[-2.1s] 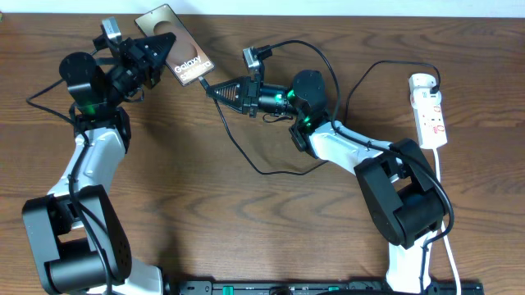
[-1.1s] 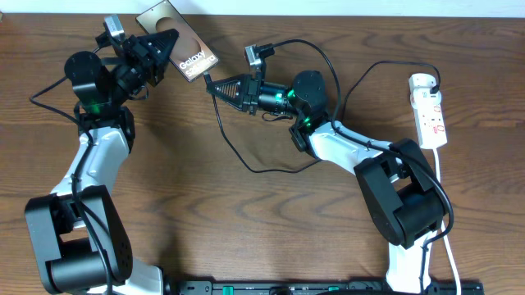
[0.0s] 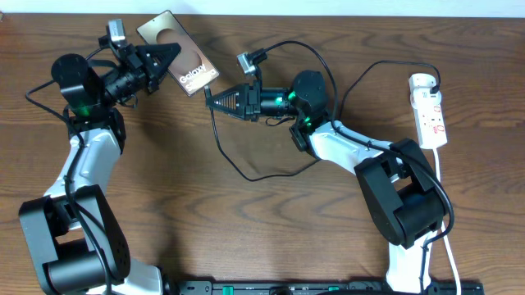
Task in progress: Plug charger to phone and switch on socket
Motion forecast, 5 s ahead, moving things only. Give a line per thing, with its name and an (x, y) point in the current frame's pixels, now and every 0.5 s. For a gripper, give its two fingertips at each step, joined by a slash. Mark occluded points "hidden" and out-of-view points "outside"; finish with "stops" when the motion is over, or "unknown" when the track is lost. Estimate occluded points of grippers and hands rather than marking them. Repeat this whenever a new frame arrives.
Galaxy phone: (178, 53) (180, 58) (181, 62) (181, 65) (175, 76) (168, 112) (174, 154) (181, 170) (186, 169) stops
black charging cable: (318, 160) (320, 161) (322, 162) (323, 162) (323, 164) (325, 173) (333, 188) (338, 195) (344, 195) stops
robot's left gripper: (178, 48)/(178, 47) (184, 56)/(184, 56) (181, 62)/(181, 62) (183, 60)/(183, 59) (163, 60)/(163, 60) (173, 116)/(173, 115) (173, 148)/(173, 148) (179, 166)/(180, 165) (174, 173)/(185, 163) (170, 176)/(189, 160) (154, 154)/(178, 142)
robot's right gripper: (208, 103)/(208, 103) (210, 114)/(210, 114) (210, 117)/(210, 117) (211, 114)/(211, 115) (210, 107)/(213, 114) (226, 103)/(229, 110) (226, 110)/(231, 114) (226, 111)/(231, 114) (227, 111)/(231, 115) (228, 112)/(232, 115) (238, 104)/(250, 116)

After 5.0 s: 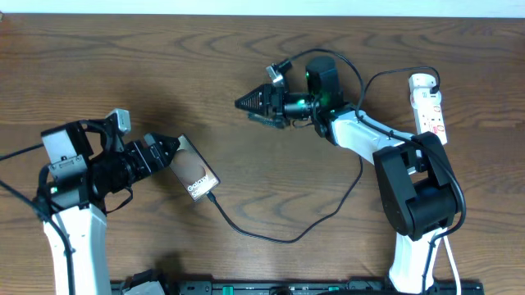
robot's right gripper: (238, 104)/(250, 116) (309, 110)/(338, 122) (462, 86)/(505, 110) (445, 75)/(481, 93) (441, 80)/(470, 96) (425, 91)/(449, 107) (416, 89)/(441, 104) (416, 89)/(441, 104) (411, 93)/(436, 106) (429, 80)/(457, 96) (437, 63)/(474, 77)

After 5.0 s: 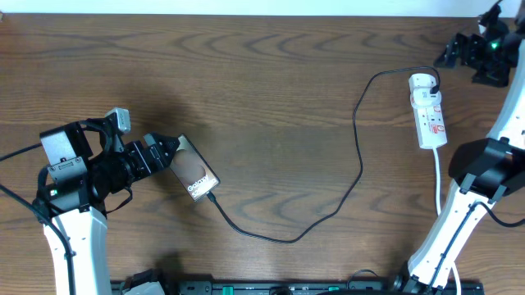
robot's left gripper: (153, 152)/(178, 141) (153, 152)/(178, 141) (153, 152)/(178, 141) (153, 152)/(178, 141) (153, 152)/(178, 141) (154, 153)/(178, 141) (156, 141)/(196, 149) (133, 152)/(176, 158) (149, 165)/(186, 169) stops
robot's right gripper: (437, 63)/(474, 77) (460, 54)/(512, 68) (413, 130)/(461, 142) (388, 153)/(430, 165) stops

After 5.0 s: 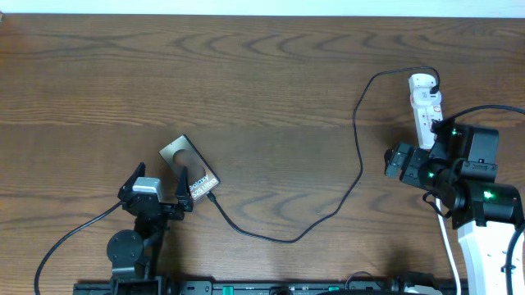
robot's right gripper: (387, 154)/(428, 167) (383, 119)/(433, 111) (355, 169)/(400, 150) (356, 177)/(399, 162) (361, 174)/(406, 162) (365, 172)/(410, 163) stops

